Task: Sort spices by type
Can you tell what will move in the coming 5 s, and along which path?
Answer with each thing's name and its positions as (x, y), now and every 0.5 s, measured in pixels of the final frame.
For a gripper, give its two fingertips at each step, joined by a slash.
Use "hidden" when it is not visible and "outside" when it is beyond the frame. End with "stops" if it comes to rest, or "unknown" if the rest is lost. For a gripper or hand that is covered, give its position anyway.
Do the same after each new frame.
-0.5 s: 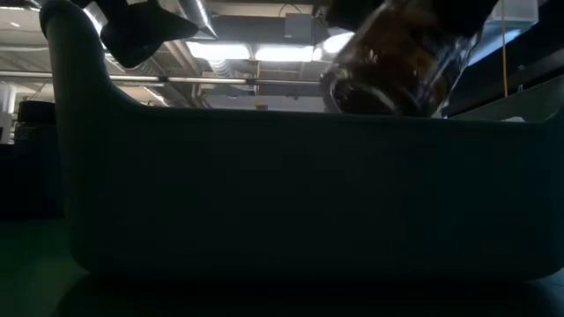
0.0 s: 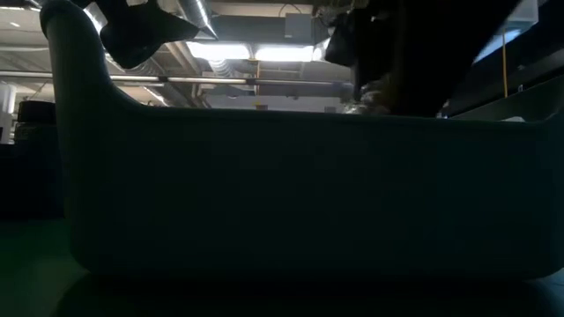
clear jar of brown spice: (386, 141) (384, 150) (382, 158) (381, 167) stops
robot's left gripper: (194, 30)/outside (195, 30)/outside (195, 30)/outside (210, 18)/outside (205, 47)/(205, 47) (186, 56)/(186, 56) (161, 58)/(161, 58) (147, 62)/(147, 62) (142, 68)/(142, 67) stops
robot's right gripper: (404, 121)/(373, 134) (404, 130)/(366, 146) outside/(352, 55) outside (430, 57)/(416, 64) (418, 72)/(413, 78) (425, 64)/(424, 65) (431, 63)/(431, 63) (440, 70)/(440, 70) (449, 66)/(449, 66) (448, 69)/(448, 69)

